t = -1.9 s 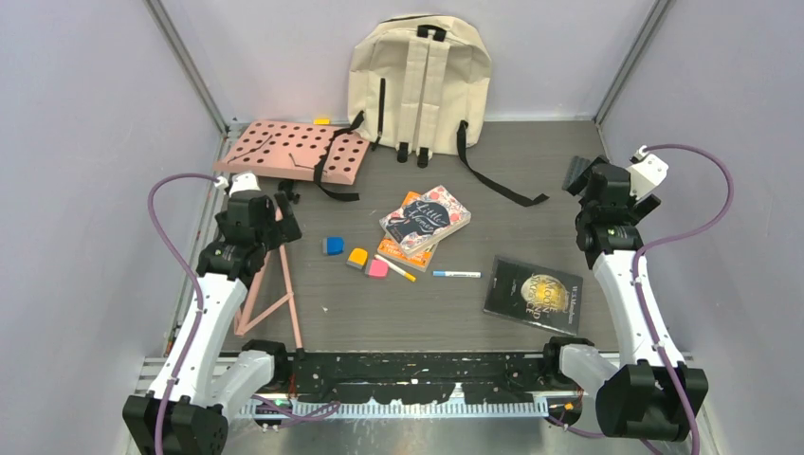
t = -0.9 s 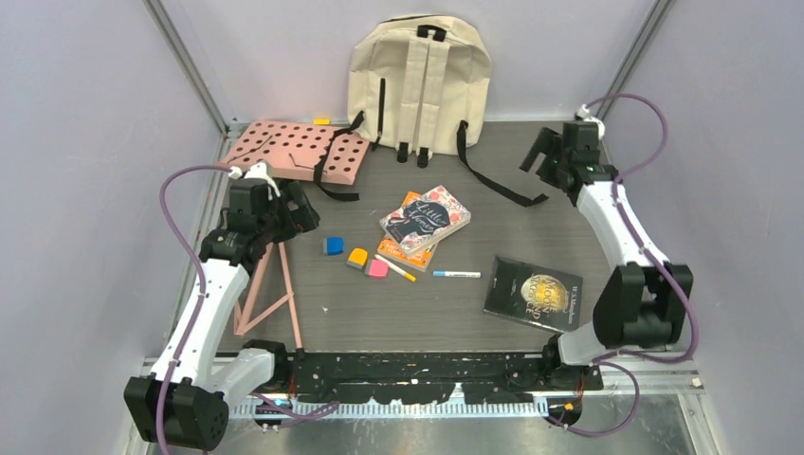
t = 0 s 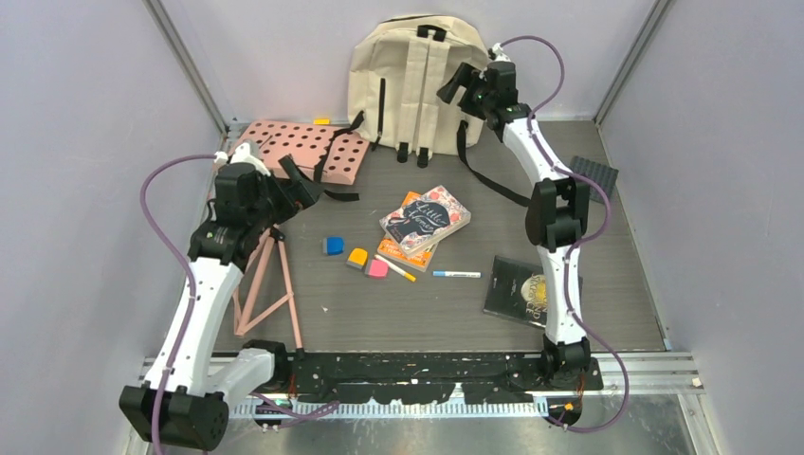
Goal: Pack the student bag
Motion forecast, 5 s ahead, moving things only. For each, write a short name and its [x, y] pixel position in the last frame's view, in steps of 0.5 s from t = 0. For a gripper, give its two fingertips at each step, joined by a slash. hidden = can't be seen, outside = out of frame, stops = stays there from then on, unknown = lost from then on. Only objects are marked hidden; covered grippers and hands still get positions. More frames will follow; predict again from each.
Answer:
cream canvas backpack: [418, 85] [418, 85] [418, 85] [424, 92] [427, 118] [417, 157] [414, 176] [413, 184] stops
white marker with blue cap: [457, 274] [457, 274] [457, 274] [457, 274] [457, 274] [457, 274] [467, 282] [472, 287] stops
robot's left gripper: [289, 205]/[320, 186] [288, 209]/[318, 189] [289, 207]/[319, 187] [290, 198]/[318, 175] [312, 169]/[332, 143] [344, 158]/[360, 130] [352, 178]/[368, 152] [344, 192]/[374, 182] [332, 193]/[366, 182] [336, 191]/[361, 179] [354, 187]/[358, 186]
robot's right gripper: [437, 94]/[461, 105] [428, 78]/[445, 85] [428, 78]/[428, 78] [434, 67]/[434, 67] [418, 136]/[418, 136] [400, 191]/[400, 191] [396, 202]/[402, 197] [417, 190]/[443, 177] [453, 187]/[481, 185] [471, 199]/[497, 204] [460, 208]/[481, 218]

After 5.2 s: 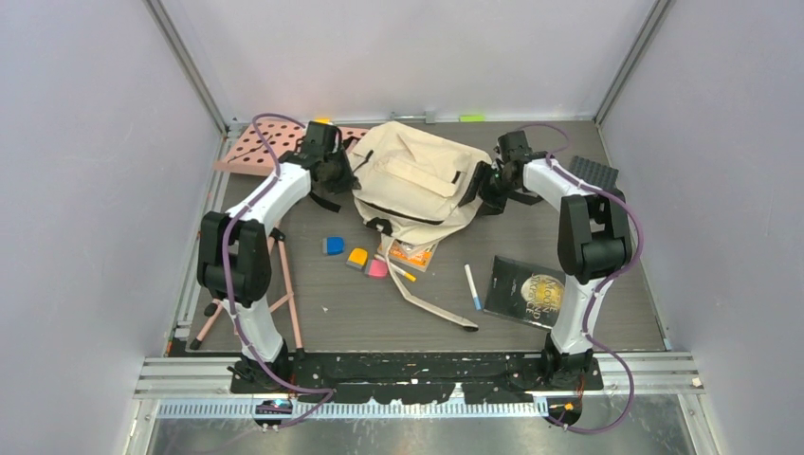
cream canvas backpack: [418, 182] [431, 170] [454, 188] [452, 205] [450, 209] [449, 209] stops
robot's left gripper: [358, 188]/[359, 187] [386, 184]/[388, 184] [449, 220]/[450, 220] [425, 212]/[453, 222] [357, 216]/[382, 206] [362, 228]/[381, 216] [371, 230]/[384, 220] [376, 228]/[381, 224] stops
robot's right gripper: [460, 205]/[475, 213] [477, 173]/[477, 173] [498, 175]/[498, 175] [505, 166]/[526, 167] [450, 168]/[470, 166] [398, 215]/[412, 212] [395, 221]/[406, 218] [401, 220]/[401, 220] [404, 219]/[404, 219] [419, 224]/[419, 224] [425, 222]/[425, 222]

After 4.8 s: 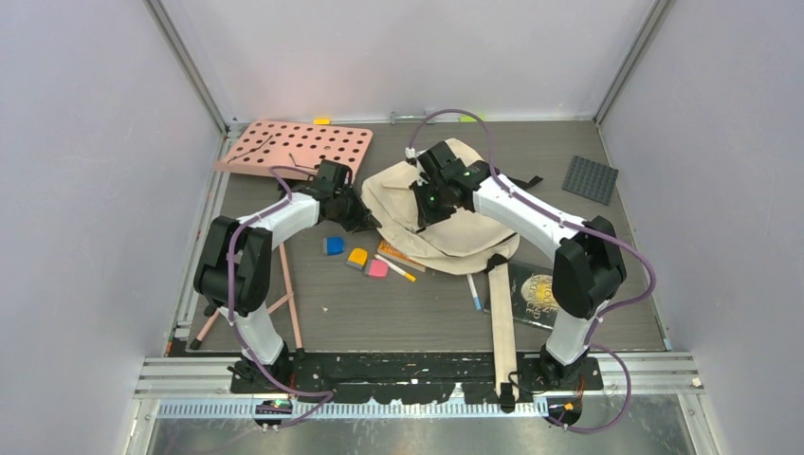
cream canvas backpack: [443, 209] [444, 204] [447, 197] [448, 197] [448, 197] [448, 197] [446, 193] stops
robot's left gripper: [377, 225]/[377, 225] [378, 214]/[378, 213] [383, 200]/[384, 200] [365, 203]/[385, 191] [388, 236]/[405, 220] [399, 230]/[408, 220] [402, 213]/[402, 213] [392, 202]/[393, 202] [381, 201]/[381, 200] [367, 198]/[383, 190] [426, 193]/[444, 200]
robot's right gripper: [423, 223]/[423, 223] [438, 227]/[438, 227] [458, 230]/[458, 230] [455, 225]/[455, 225] [449, 220]/[449, 220] [448, 219]/[448, 219] [458, 218]/[458, 218] [473, 213]/[473, 213] [493, 206]/[493, 206] stops

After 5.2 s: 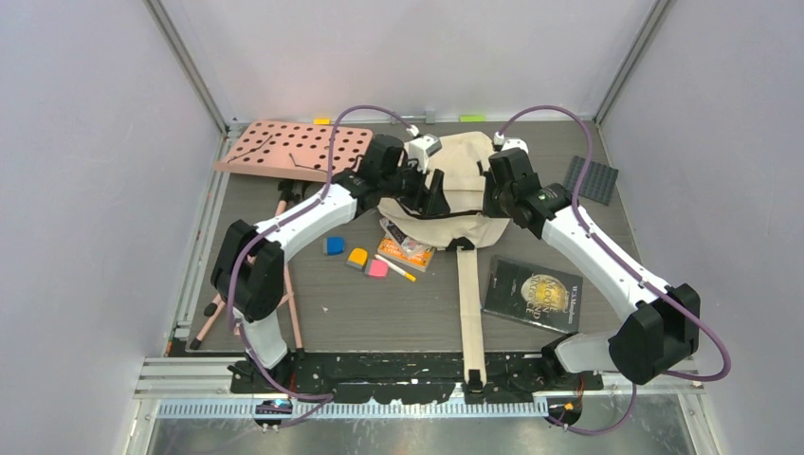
cream canvas backpack: [442, 189] [441, 189] [440, 189] [439, 192] [438, 199] [437, 204] [437, 204] [437, 205] [437, 205] [434, 206] [430, 206]
robot's left gripper: [432, 198]/[449, 209] [444, 196]/[461, 211] [454, 221]/[456, 223] [450, 223]/[450, 224] [429, 233]/[430, 234] [419, 234]/[427, 241] [444, 205]/[461, 222] [458, 224]/[465, 231] [459, 234]/[459, 235] [447, 241]/[448, 242] [437, 244]/[437, 245]
robot's right gripper: [489, 205]/[489, 205] [486, 206]/[486, 206] [486, 206]/[486, 206] [493, 202]/[493, 202] [505, 204]/[505, 204] [502, 206]/[502, 206] [495, 206]/[495, 206] [495, 206]/[495, 206] [497, 205]/[497, 205] [496, 208]/[496, 208] [495, 213]/[495, 213]

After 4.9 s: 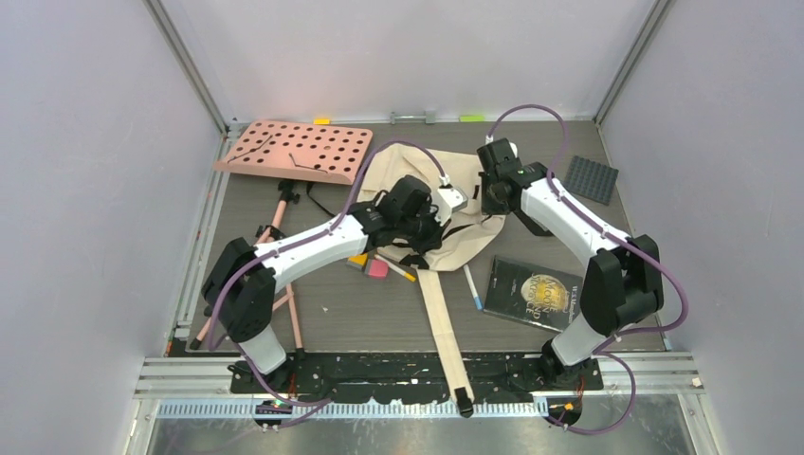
robot's left gripper: [438, 244]/[439, 245] [432, 238]/[434, 240] [449, 213]/[463, 228] [456, 226]/[465, 235] [458, 236]/[459, 236] [450, 243]/[451, 244] [457, 224]/[470, 237] [462, 242]/[463, 243] [450, 246]/[451, 247] [450, 246]/[450, 247] [453, 239]/[453, 239]

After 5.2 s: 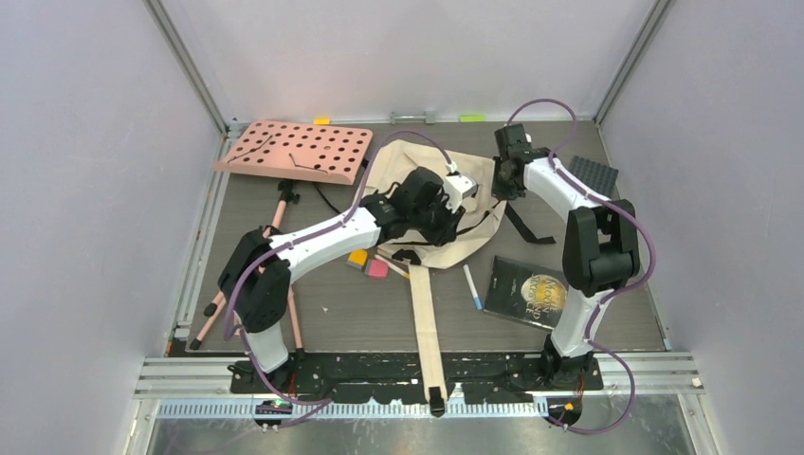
cream canvas backpack: [432, 204] [432, 204] [432, 204] [432, 204] [432, 205] [434, 204] [445, 200] [457, 195] stops
robot's left gripper: [450, 232]/[456, 238] [436, 222]/[451, 243] [424, 235]/[430, 245] [427, 232]/[428, 233] [440, 172]/[441, 172] [440, 166]/[441, 167] [447, 159]/[448, 159] [460, 160]/[461, 161] [448, 133]/[449, 133] [426, 138]/[448, 145] [426, 146]/[451, 154]
robot's right gripper: [502, 197]/[503, 197] [505, 182]/[527, 184] [498, 206]/[519, 210] [496, 212]/[517, 217] [488, 218]/[508, 225] [476, 218]/[496, 225] [504, 213]/[504, 213] [531, 174]/[541, 176] [515, 191]/[536, 198] [506, 202]/[528, 209] [502, 205]/[524, 212]

